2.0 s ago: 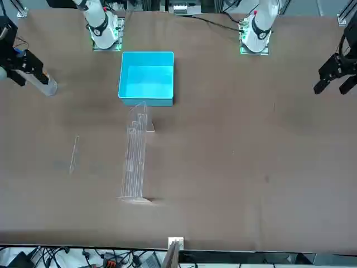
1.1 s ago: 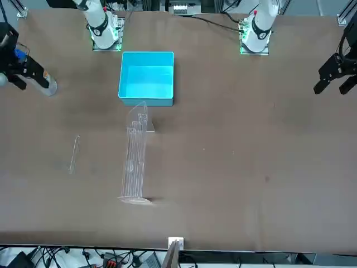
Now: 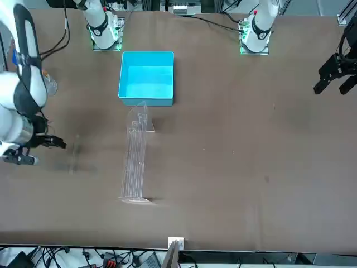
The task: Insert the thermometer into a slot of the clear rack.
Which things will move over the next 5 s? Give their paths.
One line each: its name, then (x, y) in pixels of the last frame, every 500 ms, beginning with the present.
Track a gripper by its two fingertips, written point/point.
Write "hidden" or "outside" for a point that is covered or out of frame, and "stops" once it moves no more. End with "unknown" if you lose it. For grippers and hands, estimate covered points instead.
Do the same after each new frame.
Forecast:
clear glass thermometer: (74, 154) (74, 154) (74, 154) (74, 154) (74, 154) (74, 154) (74, 154) (75, 154) (76, 156) (79, 152) (95, 151)
left gripper: (66, 147)/(64, 143) (73, 155)/(72, 150) (75, 156)/(74, 152) (77, 159)/(76, 155) (79, 161)/(78, 157) (81, 162)/(79, 158) (80, 162)/(80, 158) (78, 161)/(78, 159) (79, 163)/(79, 160) (82, 160)/(82, 157) (99, 159)/(99, 156)

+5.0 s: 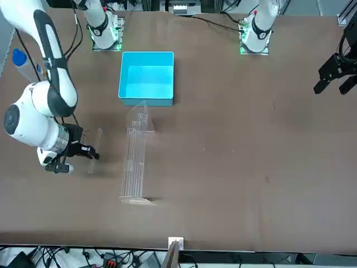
clear glass thermometer: (95, 151) (105, 156) (115, 161) (120, 161) (123, 161) (124, 161) (125, 161) (125, 161) stops
left gripper: (99, 159)/(99, 156) (107, 164)/(108, 161) (117, 168)/(118, 166) (122, 169)/(123, 166) (125, 168)/(126, 166) (127, 168)/(128, 165) (127, 167)/(128, 165) (127, 167)/(128, 165) (129, 167)/(130, 164) stops

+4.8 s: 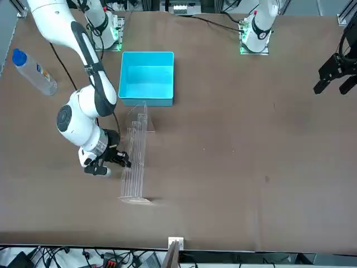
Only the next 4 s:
left gripper: (130, 166)/(131, 164) (131, 166)/(132, 164) (132, 166)/(133, 163) (132, 167)/(133, 160) (125, 165)/(125, 155) (109, 160)/(109, 149) (91, 140)/(84, 132) (72, 115)/(56, 112) (52, 89)/(28, 91)

